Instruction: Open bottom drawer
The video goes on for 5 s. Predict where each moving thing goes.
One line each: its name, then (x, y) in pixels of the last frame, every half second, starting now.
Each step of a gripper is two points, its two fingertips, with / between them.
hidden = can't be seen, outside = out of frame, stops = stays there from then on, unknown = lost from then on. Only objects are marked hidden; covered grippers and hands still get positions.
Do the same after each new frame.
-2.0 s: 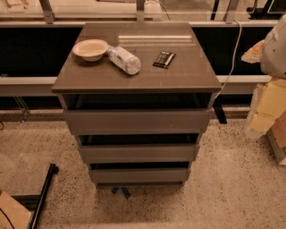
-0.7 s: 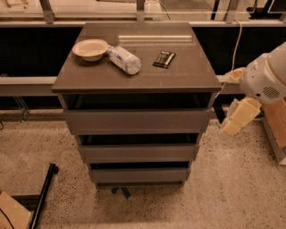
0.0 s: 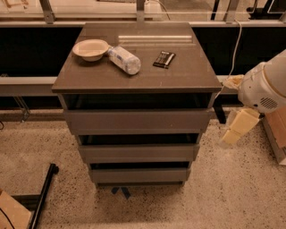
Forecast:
robot gripper with yellow fingers: (223, 83)/(222, 145) (212, 93)/(212, 151) (204, 102)/(202, 154) (203, 107)/(201, 158) (200, 114)/(196, 163) (196, 122)/(191, 168) (193, 131)/(187, 174) (191, 135)/(186, 177) (190, 143)/(187, 184) (190, 149)/(188, 189) (190, 153)/(187, 192)

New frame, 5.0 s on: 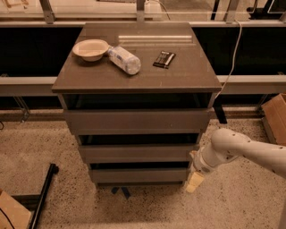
robot gripper with yellow fingers: (190, 153)/(187, 192) (189, 156)/(184, 195) (186, 159)/(181, 196) (184, 159)/(179, 196) (184, 161)/(179, 198) (183, 164)/(178, 200) (178, 166)/(175, 199) (175, 165)/(171, 197) (177, 163)/(170, 193) (178, 163)/(170, 188) (175, 165)/(169, 184)

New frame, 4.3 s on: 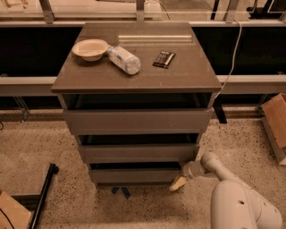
robot gripper with yellow fingers: (179, 162)/(171, 190) (176, 164)/(169, 185) (172, 166)/(168, 181) (170, 168)/(167, 179) (168, 170)/(166, 180) (168, 170)/(166, 180) (168, 170)/(165, 180) (170, 169)/(164, 194) (171, 169)/(164, 199) (170, 171)/(164, 198) (168, 177)/(164, 190)

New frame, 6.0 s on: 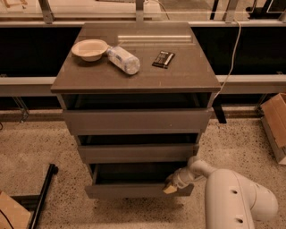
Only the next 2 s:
gray drawer: (139, 182) (139, 183) (139, 185) (139, 186) (139, 188)
robot gripper with yellow fingers: (165, 182)/(164, 191) (166, 181)/(164, 201) (167, 180)/(164, 212) (165, 185)/(164, 218) (164, 190)/(164, 224)

